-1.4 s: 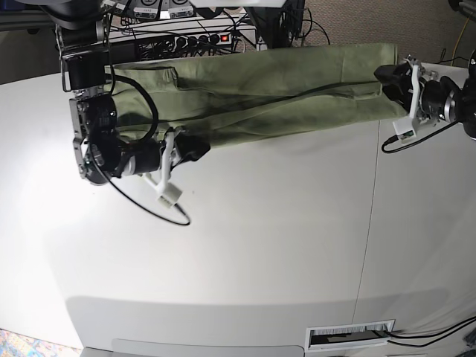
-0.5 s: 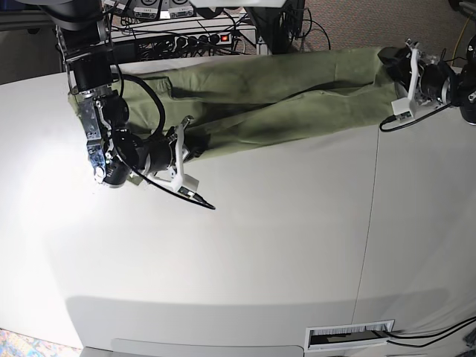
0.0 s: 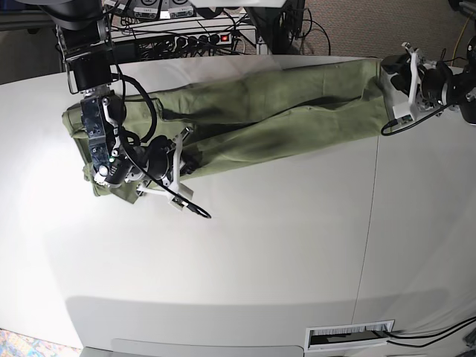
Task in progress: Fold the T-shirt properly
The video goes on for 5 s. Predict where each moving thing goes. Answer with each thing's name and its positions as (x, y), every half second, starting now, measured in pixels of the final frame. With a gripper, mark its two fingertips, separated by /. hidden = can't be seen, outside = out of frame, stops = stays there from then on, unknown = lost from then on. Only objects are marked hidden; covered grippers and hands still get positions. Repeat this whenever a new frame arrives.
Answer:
olive green T-shirt: (222, 125) (222, 125) (222, 126) (222, 126) (251, 126) (251, 121) (237, 120) (219, 119) (214, 118) stops
robot's left gripper: (390, 81)/(381, 66) (392, 128)/(379, 119) (388, 107)/(377, 103) (365, 105)/(364, 104) (411, 137)/(409, 136) (396, 125)/(395, 123) (345, 136)/(343, 133) (290, 134)/(288, 132) (277, 127)/(267, 114) (278, 122)/(277, 122) (267, 110)/(267, 109)
robot's right gripper: (185, 154)/(185, 154) (184, 156)/(184, 156) (185, 155)/(184, 155) (185, 155)/(184, 155) (198, 149)/(198, 149) (219, 136)/(218, 136) (216, 144)/(215, 145) (205, 159)/(204, 159) (191, 167)/(190, 168) (154, 160)/(153, 161) (130, 115)/(130, 115)

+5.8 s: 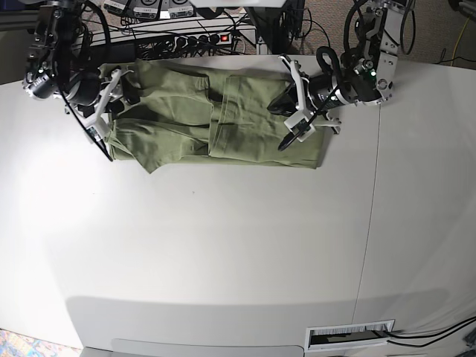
olive green T-shirt: (214, 118) (214, 118) (214, 118) (215, 119) (216, 123) (218, 127) (221, 131) (228, 134) (246, 137) (255, 141) (263, 138)
robot's left gripper: (270, 113)/(269, 112) (271, 108)/(271, 108) (271, 106)/(270, 106) (271, 107)/(270, 106) (269, 104)/(268, 104) (269, 104)/(268, 104) (250, 94)/(250, 94) (260, 106)/(260, 106) (301, 121)/(301, 120) (276, 119)/(276, 118) (272, 121)/(272, 121)
robot's right gripper: (133, 92)/(120, 100) (106, 94)/(92, 96) (96, 104)/(82, 106) (119, 111)/(109, 110) (143, 117)/(132, 118) (142, 112)/(141, 113) (134, 138)/(132, 138) (164, 152)/(162, 153) (230, 161)/(228, 162) (264, 154)/(262, 156) (282, 133)/(280, 135)

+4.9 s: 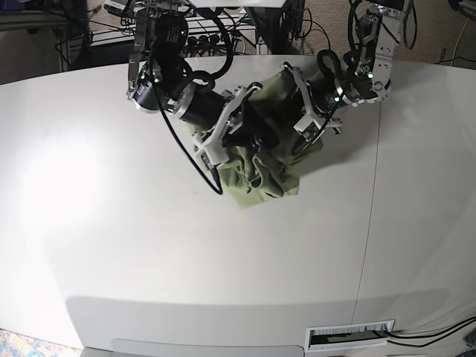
olive green T-shirt: (262, 138) (266, 138) (270, 138) (274, 138) (274, 138) (274, 138) (274, 138) (274, 138) (276, 140) (279, 144) (282, 148)
robot's left gripper: (272, 121)/(272, 120) (289, 132)/(289, 132) (335, 153)/(335, 152) (344, 137)/(343, 137) (342, 109)/(342, 108) (326, 102)/(326, 101) (315, 111)/(315, 111) (321, 116)/(309, 107) (326, 132)/(325, 131) (334, 160)/(333, 160) (347, 181)/(346, 181)
robot's right gripper: (273, 134)/(271, 135) (299, 122)/(296, 126) (309, 131)/(305, 137) (266, 160)/(261, 166) (225, 151)/(222, 153) (257, 111)/(248, 121) (240, 120)/(228, 130) (242, 119)/(241, 120) (242, 119)/(242, 120) (250, 108)/(249, 108) (280, 94)/(279, 94)

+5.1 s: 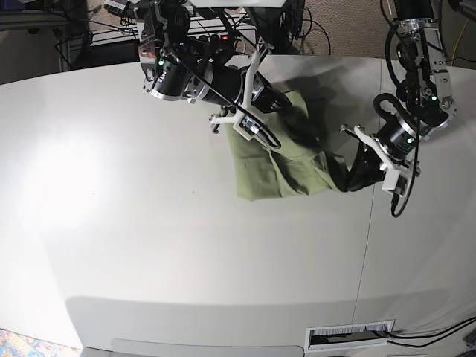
olive green T-shirt: (283, 149) (287, 150) (287, 148) (287, 147) (287, 146) (286, 145) (287, 139) (290, 135) stops
robot's left gripper: (349, 189)/(348, 188) (354, 196)/(352, 196) (352, 186)/(351, 186) (354, 174)/(347, 170) (354, 173)/(347, 170) (336, 167)/(329, 163) (344, 179)/(337, 174) (389, 194)/(381, 190) (357, 154)/(356, 154) (308, 95)/(307, 95) (301, 85)/(300, 84)
robot's right gripper: (282, 96)/(282, 97) (319, 88)/(318, 89) (330, 98)/(329, 99) (282, 129)/(272, 140) (287, 132)/(278, 141) (325, 94)/(321, 101) (336, 82)/(333, 89) (337, 122)/(333, 131) (288, 197)/(288, 198) (267, 210)/(267, 211) (261, 197)/(261, 197)

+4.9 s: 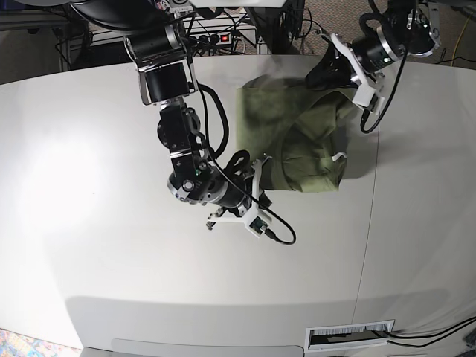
olive green T-shirt: (290, 135) (290, 132) (279, 152) (290, 162) (301, 172) stops
robot's left gripper: (308, 89)/(307, 88) (280, 78)/(279, 77) (296, 129)/(295, 129) (330, 167)/(329, 167) (368, 186)/(367, 185) (392, 125)/(391, 125) (388, 57)/(387, 57) outside outside outside outside
robot's right gripper: (262, 196)/(262, 197) (251, 183)/(251, 184) (226, 159)/(226, 159) (221, 143)/(221, 143) (207, 152)/(207, 152) (197, 101)/(197, 101) (165, 51)/(165, 51) outside outside outside (160, 2)/(160, 2)

